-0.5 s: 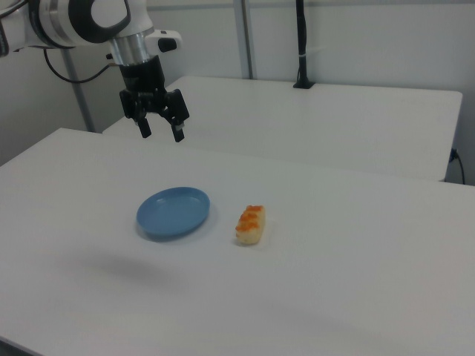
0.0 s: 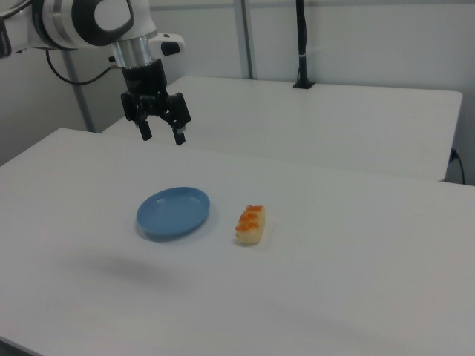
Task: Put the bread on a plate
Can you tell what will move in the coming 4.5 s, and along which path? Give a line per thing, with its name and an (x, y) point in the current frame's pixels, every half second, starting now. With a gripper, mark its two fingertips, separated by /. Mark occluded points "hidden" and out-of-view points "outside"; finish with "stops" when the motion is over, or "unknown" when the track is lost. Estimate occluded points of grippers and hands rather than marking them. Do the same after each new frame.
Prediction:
golden bread roll: (251, 225) (251, 225) (251, 225) (251, 225) (248, 223) (231, 212) (210, 203) (174, 202) (169, 204) (170, 206)
gripper: (181, 143)/(151, 140) (193, 147)/(160, 143) (239, 179)/(206, 175) (260, 215)/(229, 210) (268, 232)/(238, 227) (262, 231)/(245, 229) (216, 205)/(200, 203) (180, 209)/(166, 207) (185, 209)/(163, 205) (184, 174)/(157, 172)

